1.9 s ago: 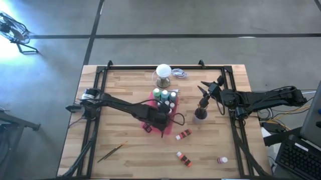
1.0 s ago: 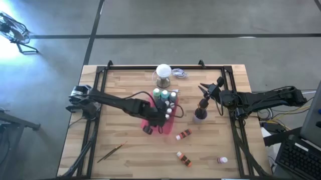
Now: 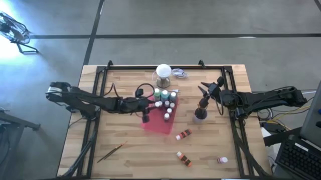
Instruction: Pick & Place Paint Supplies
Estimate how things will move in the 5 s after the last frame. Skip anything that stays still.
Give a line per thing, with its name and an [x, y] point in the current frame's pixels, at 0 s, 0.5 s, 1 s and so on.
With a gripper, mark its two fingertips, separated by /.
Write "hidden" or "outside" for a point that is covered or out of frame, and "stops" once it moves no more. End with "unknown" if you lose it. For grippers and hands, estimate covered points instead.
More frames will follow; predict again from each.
robot's left gripper: [156, 103]/[157, 106] [153, 98]/[154, 101] [154, 100]/[156, 103] [154, 101]/[156, 104] [154, 100]/[156, 104] [153, 97]/[157, 103] [150, 98]/[152, 106] [139, 113]/[141, 120] [126, 130]/[130, 135] [125, 136]/[129, 141] [125, 138]/[128, 143]

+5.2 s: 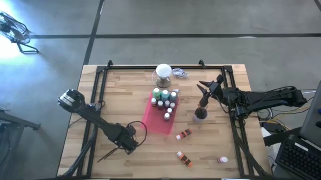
thin paintbrush with orange tip: [115, 150] [115, 150] [118, 152] [120, 153] [127, 149] [140, 140] [155, 129] [166, 119] [170, 115] [173, 113] [174, 112]
robot's left gripper: [124, 139]/[127, 143] [125, 140]/[127, 143] [127, 141]/[127, 142] [129, 143]/[129, 143] [138, 145]/[138, 145] [150, 134]/[150, 134] [165, 123]/[165, 123] [170, 114]/[170, 114] [173, 112]/[173, 112] [175, 110]/[175, 110] [176, 111]/[176, 111]
robot's right gripper: [197, 85]/[198, 82] [197, 84]/[198, 83] [197, 83]/[198, 82] [197, 84]/[198, 82] [196, 84]/[198, 82] [194, 89]/[195, 87] [185, 102]/[185, 100] [175, 111]/[175, 107] [174, 115]/[174, 110] stops

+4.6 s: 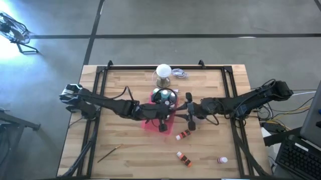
thin paintbrush with orange tip: [174, 112] [174, 112] [175, 112] [175, 111] [179, 108] [199, 103] [200, 106] [200, 108] [201, 110] stops
robot's left gripper: [175, 111]/[175, 111] [176, 111]/[176, 111] [175, 110]/[176, 111] [174, 106]/[175, 112] [159, 96]/[162, 103] [154, 96]/[157, 102] stops
robot's right gripper: [174, 115]/[173, 111] [173, 114]/[173, 110] [173, 112]/[173, 112] [173, 112]/[173, 112] [176, 107]/[176, 107] [198, 101]/[198, 101] [201, 103]/[201, 102] [199, 106]/[199, 106] [200, 108]/[200, 108] stops

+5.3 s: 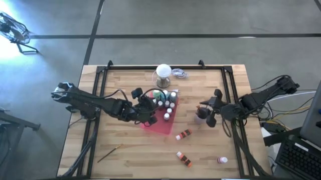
red paint bottle with white cap: [184, 134] [184, 134] [184, 134] [184, 134] [184, 134] [184, 134] [184, 134] [184, 134] hidden [185, 130] [179, 129]
robot's left gripper: [155, 98]/[158, 104] [156, 105]/[159, 111] [155, 105]/[157, 111] [154, 105]/[156, 111] [154, 105]/[156, 112] [154, 105]/[156, 112] [154, 105]/[156, 112] [154, 105]/[156, 112] [154, 105]/[156, 112] [152, 105]/[154, 111] [159, 108]/[162, 114]
robot's right gripper: [198, 108]/[200, 104] [192, 113]/[192, 109] [191, 127]/[189, 122] [191, 138]/[188, 130] [189, 136]/[186, 129] [188, 137]/[185, 130] [188, 137]/[186, 131] [189, 135]/[187, 130] [192, 133]/[190, 130] [192, 131]/[191, 128] [185, 129]/[184, 125]

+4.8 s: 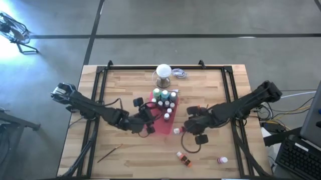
red paint bottle with white cap: [181, 129] [177, 128] [175, 125] [173, 125] [173, 125] [173, 124] [173, 124] [172, 122] [166, 117] [159, 112] [159, 112]
robot's left gripper: [156, 107]/[159, 113] [159, 110]/[161, 117] [169, 115]/[169, 123] [169, 119]/[169, 127] [170, 121]/[170, 129] [173, 121]/[172, 129] [174, 121]/[173, 128] [174, 120]/[174, 125] [170, 114]/[170, 119] [159, 108]/[160, 112] [158, 107]/[159, 111]
robot's right gripper: [189, 130]/[188, 127] [181, 129]/[180, 125] [179, 126]/[178, 122] [178, 125]/[177, 121] [178, 125]/[177, 120] [178, 125]/[177, 120] [178, 124]/[177, 120] [177, 124]/[176, 120] [179, 123]/[178, 115] [179, 116]/[179, 109] [179, 115]/[179, 108]

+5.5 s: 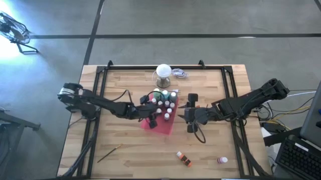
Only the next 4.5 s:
robot's left gripper: [160, 108]/[161, 112] [163, 108]/[164, 112] [163, 107]/[165, 112] [164, 106]/[166, 113] [155, 106]/[158, 114] [152, 118]/[154, 124] [151, 125]/[153, 130] [149, 125]/[150, 130] [148, 124]/[148, 130] [148, 120]/[149, 126]
robot's right gripper: [178, 114]/[178, 108] [178, 114]/[178, 109] [178, 113]/[178, 110] [178, 112]/[178, 110] [180, 114]/[181, 111] [197, 122]/[197, 121] [199, 136]/[199, 136] [197, 152]/[197, 152] [185, 166]/[188, 162] [182, 170]/[186, 163]

